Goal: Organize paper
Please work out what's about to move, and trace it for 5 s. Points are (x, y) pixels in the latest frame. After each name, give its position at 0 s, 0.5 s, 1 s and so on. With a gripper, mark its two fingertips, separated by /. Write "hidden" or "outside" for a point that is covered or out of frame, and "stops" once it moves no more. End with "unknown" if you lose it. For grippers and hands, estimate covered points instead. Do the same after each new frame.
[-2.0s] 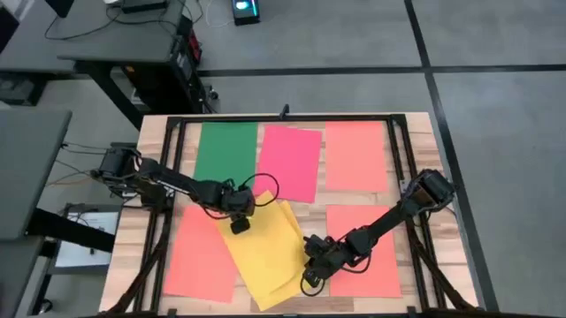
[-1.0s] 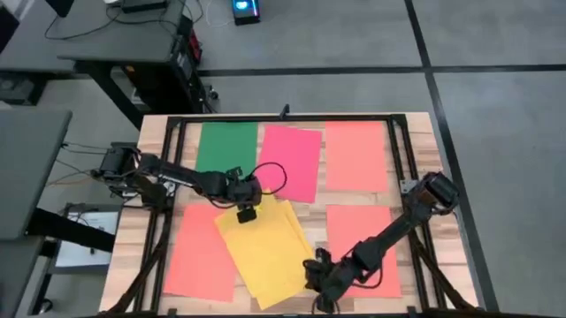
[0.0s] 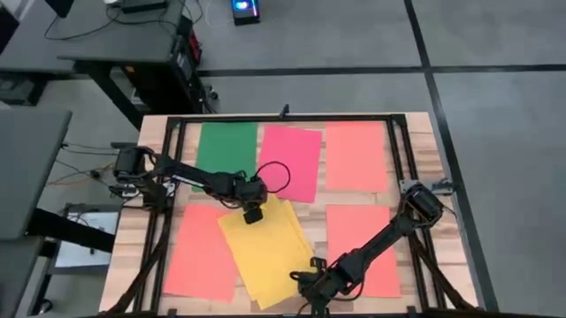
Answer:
left gripper: (259, 208)/(262, 206) (260, 214)/(263, 212) (257, 228)/(260, 225) (239, 272)/(241, 269) (239, 276)/(241, 273) (244, 275)/(246, 271) (246, 275)/(247, 271) (247, 277)/(249, 273) (249, 279)/(250, 275) stops
right gripper: (305, 288)/(303, 284) (305, 285)/(303, 281) (305, 276)/(303, 272) (306, 245)/(305, 241) (309, 242)/(308, 238) (308, 242)/(307, 238) (307, 243)/(306, 239) (307, 245)/(306, 241) (307, 247)/(306, 244) (307, 249)/(306, 246) (308, 252)/(307, 248)

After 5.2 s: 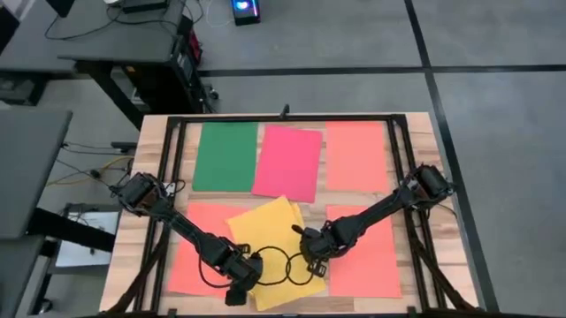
left gripper: (250, 282)/(252, 278) (246, 270)/(248, 267) (241, 259)/(243, 256) (237, 259)/(239, 256) (233, 257)/(235, 253) (241, 246)/(244, 242) (246, 242)/(248, 239) (247, 241)/(250, 238) (249, 240)/(252, 237) (250, 238)/(253, 235) (247, 242)/(249, 239)
right gripper: (309, 253)/(308, 249) (307, 244)/(306, 241) (306, 236)/(305, 232) (306, 234)/(305, 231) (306, 234)/(305, 231) (303, 224)/(302, 221) (302, 220)/(301, 217) (302, 222)/(301, 218) (302, 224)/(301, 220) (303, 228)/(302, 224) (307, 237)/(307, 233)

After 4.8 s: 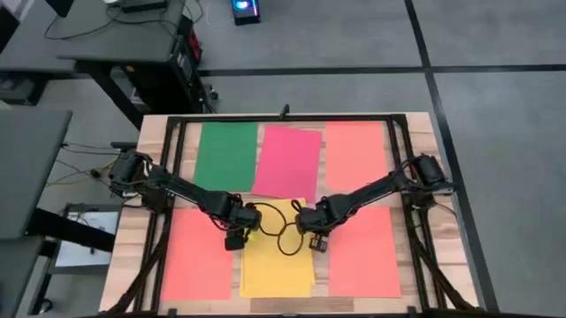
left gripper: (249, 238)/(252, 234) (243, 249)/(245, 246) (239, 270)/(241, 267) (242, 276)/(244, 273) (242, 276)/(244, 273) (238, 273)/(240, 269) (233, 261)/(235, 257) (232, 258)/(234, 255) (227, 270)/(229, 267) (226, 276)/(227, 273) (233, 269)/(235, 266)
right gripper: (306, 231)/(305, 227) (310, 246)/(309, 242) (311, 264)/(310, 261) (309, 270)/(308, 267) (309, 271)/(308, 268) (311, 272)/(311, 269) (315, 276)/(315, 273) (315, 280)/(314, 276) (313, 278)/(312, 275) stops

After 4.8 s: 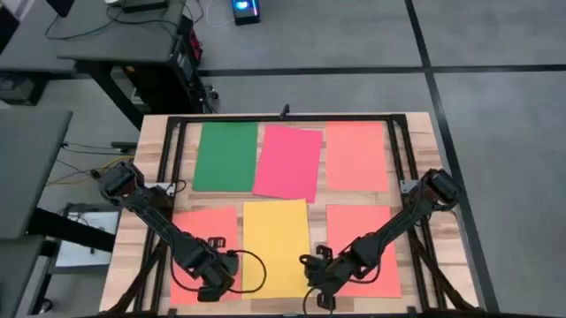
left gripper: (227, 280)/(229, 276) (241, 254)/(244, 251) (255, 227)/(258, 225) (269, 201)/(272, 199) (270, 207)/(273, 205) (271, 213)/(274, 211) (272, 214)/(275, 212) (267, 217)/(271, 216) (264, 222)/(267, 220) (270, 216)/(273, 214) (274, 218)/(278, 216)
right gripper: (311, 278)/(310, 275) (308, 285)/(307, 281) (304, 291)/(303, 288) (301, 298)/(299, 294) stops

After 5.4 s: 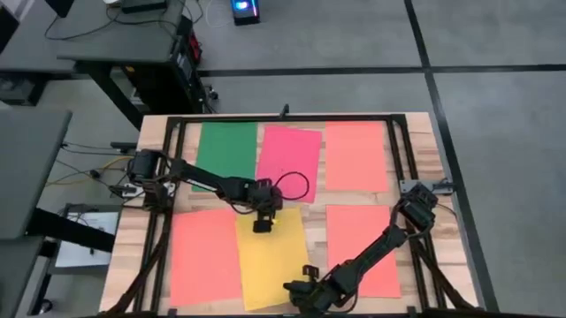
left gripper: (273, 222)/(277, 220) (262, 228)/(265, 226) (250, 235)/(253, 233) (239, 242)/(241, 239) (224, 257)/(227, 255) (215, 265)/(218, 262) (211, 268)/(214, 266) (208, 271)/(210, 268) (204, 274)/(207, 271) stops
right gripper: (298, 297)/(296, 293) (300, 292)/(298, 289) (301, 288)/(299, 284) (302, 284)/(301, 280) (294, 263)/(293, 260) (290, 251)/(290, 248) (290, 249)/(289, 246) stops

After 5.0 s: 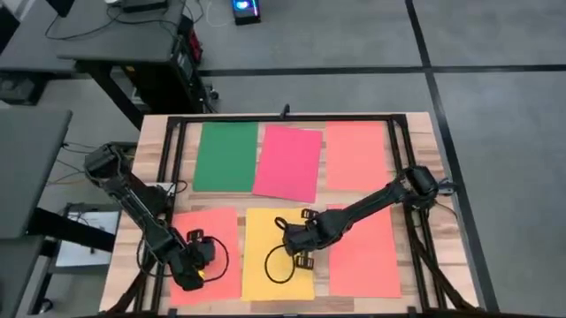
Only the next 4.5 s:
salmon-colored paper: (205, 255) (206, 256) (207, 257) (208, 257) (208, 257) (210, 252) (212, 244) (211, 244) (213, 247) (208, 251)
left gripper: (202, 276)/(204, 273) (217, 279)/(220, 276) (233, 282)/(236, 279) (242, 284)/(245, 281) (242, 284)/(245, 281) (241, 282)/(243, 280) (238, 280)/(241, 278) (224, 271)/(227, 268) (218, 261)/(221, 258) (213, 262)/(216, 259)
right gripper: (293, 246)/(292, 243) (302, 258)/(301, 254) (310, 270)/(310, 266) (315, 276)/(314, 272) (313, 273)/(312, 270) (313, 272)/(312, 268) (314, 269)/(314, 265) (313, 263)/(312, 260) stops

